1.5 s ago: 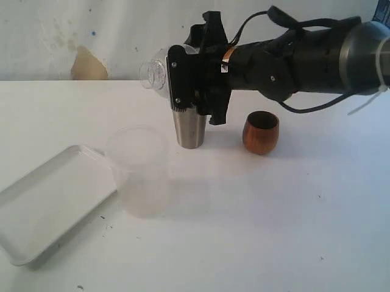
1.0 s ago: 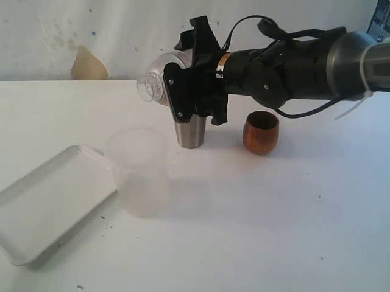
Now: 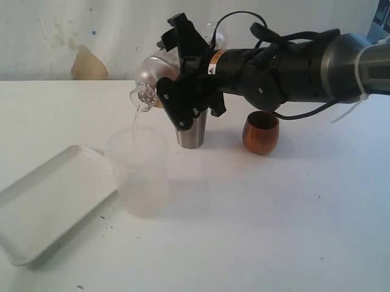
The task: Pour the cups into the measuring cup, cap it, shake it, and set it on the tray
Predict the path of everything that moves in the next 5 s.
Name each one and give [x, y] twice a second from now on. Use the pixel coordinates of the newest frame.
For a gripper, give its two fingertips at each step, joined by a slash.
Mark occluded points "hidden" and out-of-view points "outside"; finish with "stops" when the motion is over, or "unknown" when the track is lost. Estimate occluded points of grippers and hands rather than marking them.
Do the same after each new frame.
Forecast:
clear lidded measuring cup: [177, 66] [175, 63] [174, 61] [174, 58] [174, 56] [174, 56] [174, 55] [174, 55] [175, 57] [171, 51] [169, 48]
robot's right gripper: [183, 85]/[162, 43] [181, 81]/[159, 39] [179, 75]/[155, 34] [177, 70]/[152, 30] [182, 66]/[155, 28] [182, 66]/[155, 28] [182, 65]/[155, 27] [182, 65]/[155, 27] [182, 66]/[156, 27] [180, 60]/[152, 23] [179, 54]/[147, 22]

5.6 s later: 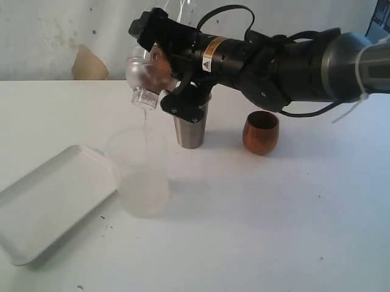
clear lidded measuring cup: [160, 49] [148, 49] [142, 49] [133, 54] [122, 59] [114, 64] [106, 69] [101, 72] [100, 73] [98, 75] [105, 52]
robot's right gripper: [169, 52]/[132, 26] [153, 53]/[118, 28] [151, 50]/[113, 33] [141, 54]/[101, 47] [129, 55]/[88, 56] [124, 59]/[84, 65] [119, 68]/[81, 82] [111, 72]/[75, 91] [111, 72]/[75, 91] [109, 51]/[72, 61] [105, 39]/[69, 43]

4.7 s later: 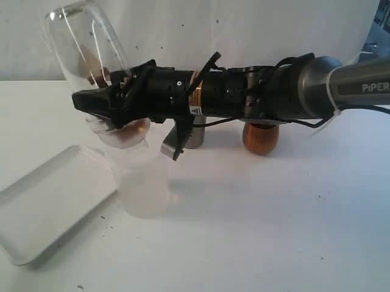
clear lidded measuring cup: [97, 77] [110, 35] [120, 35] [127, 35] [114, 39] [60, 70] [32, 132] [29, 163] [29, 167] [27, 158] [24, 149]
robot's right gripper: [107, 75]/[74, 95] [107, 32]/[81, 2] [102, 53]/outside [97, 47]/[134, 9] [93, 44]/[132, 10] [18, 79]/[66, 53] outside/[45, 115] outside/[40, 147] outside/[40, 150] outside/[40, 150] outside/[37, 148]

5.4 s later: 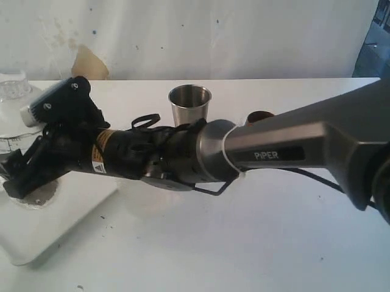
clear lidded measuring cup: [22, 141] [18, 145] [12, 150] [19, 155] [24, 161] [29, 168] [32, 172] stops
robot's right gripper: outside/[34, 122] outside/[31, 126] outside/[21, 130] outside/[35, 137] outside/[36, 133] outside/[22, 105] outside/[7, 33] [68, 3]/[69, 3] outside outside outside

